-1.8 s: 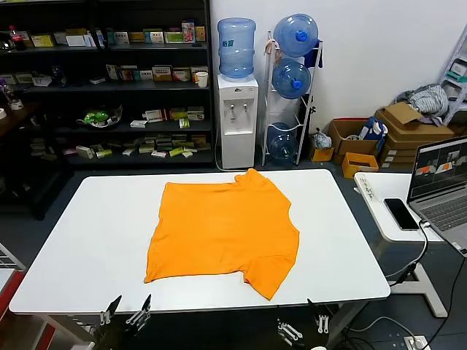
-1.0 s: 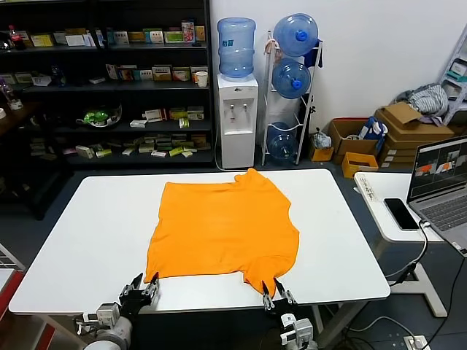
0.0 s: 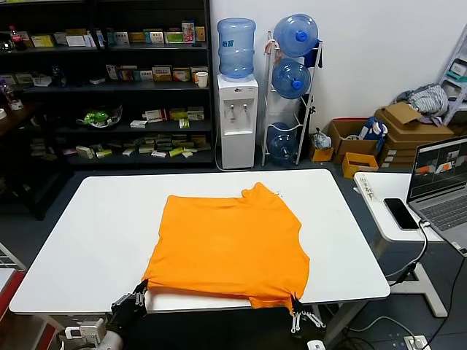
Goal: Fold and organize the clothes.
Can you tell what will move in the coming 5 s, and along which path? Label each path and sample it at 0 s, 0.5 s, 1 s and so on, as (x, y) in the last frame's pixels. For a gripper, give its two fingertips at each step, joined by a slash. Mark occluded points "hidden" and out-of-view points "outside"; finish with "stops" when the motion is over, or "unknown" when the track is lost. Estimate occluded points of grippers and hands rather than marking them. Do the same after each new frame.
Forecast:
orange T-shirt: (232, 246) (232, 239) (231, 233) (231, 230) (231, 230) (232, 231) (232, 244) (232, 253) stops
left gripper: (145, 280)/(148, 279) (146, 263)/(153, 262) (146, 245)/(158, 245) (147, 245)/(160, 244) (148, 255)/(159, 254) (152, 259)/(157, 258) (149, 272)/(152, 271) (145, 266)/(152, 265) (144, 241)/(159, 239) (145, 219)/(166, 216) (157, 216)/(171, 214)
right gripper: (292, 295)/(295, 294) (286, 270)/(294, 268) (280, 245)/(294, 243) (285, 241)/(298, 240) (296, 252)/(305, 251) (303, 261)/(308, 261) (314, 277)/(316, 278) (304, 265)/(310, 265) (278, 230)/(293, 230) (258, 203)/(277, 202) (259, 205)/(270, 204)

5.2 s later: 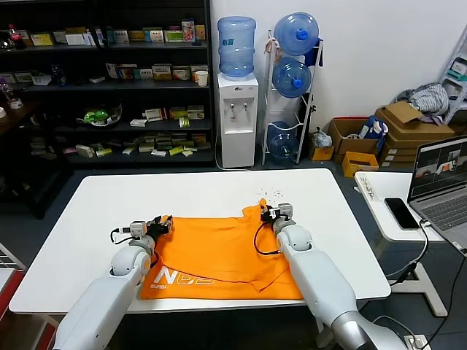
orange T-shirt: (231, 255) (230, 254) (231, 251) (229, 259) (229, 266) (231, 268) (231, 268) (223, 267) (211, 267) (191, 266) (159, 264)
left gripper: (161, 216)/(171, 215) (164, 217)/(167, 216) (160, 209)/(162, 208) (161, 224)/(163, 223) (155, 237)/(157, 237) (142, 261)/(160, 261) (150, 254)/(175, 251) (145, 257)/(163, 254) (137, 256)/(145, 254) (123, 252)/(127, 252) (104, 245)/(107, 244)
right gripper: (260, 205)/(267, 205) (263, 201)/(266, 201) (266, 195)/(269, 195) (282, 221)/(285, 222) (287, 240)/(291, 239) (292, 246)/(312, 243) (300, 255)/(328, 253) (302, 258)/(330, 257) (303, 259)/(331, 258) (301, 260)/(329, 259) (296, 261)/(323, 261)

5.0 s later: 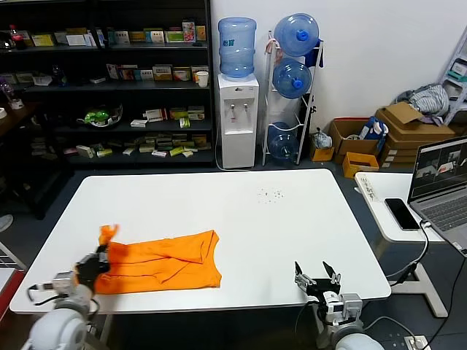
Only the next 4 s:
orange T-shirt: (159, 264) (176, 262) (177, 262) (177, 262) (177, 262) (178, 262) (176, 260) (145, 252) (88, 244)
left gripper: (104, 245)/(107, 244) (182, 244)/(186, 243) (189, 241)/(200, 240) (123, 256)/(146, 250) (120, 258)/(144, 251) (138, 259)/(153, 256) (145, 255)/(150, 253) (115, 239)/(119, 237) (68, 225)/(73, 223)
right gripper: (296, 261)/(323, 261) (293, 265)/(320, 265) (290, 263)/(317, 264) (285, 263)/(312, 264) (285, 264)/(312, 265) (285, 265)/(313, 265) (287, 264)/(314, 265) (286, 260)/(313, 260) (289, 253)/(317, 252)

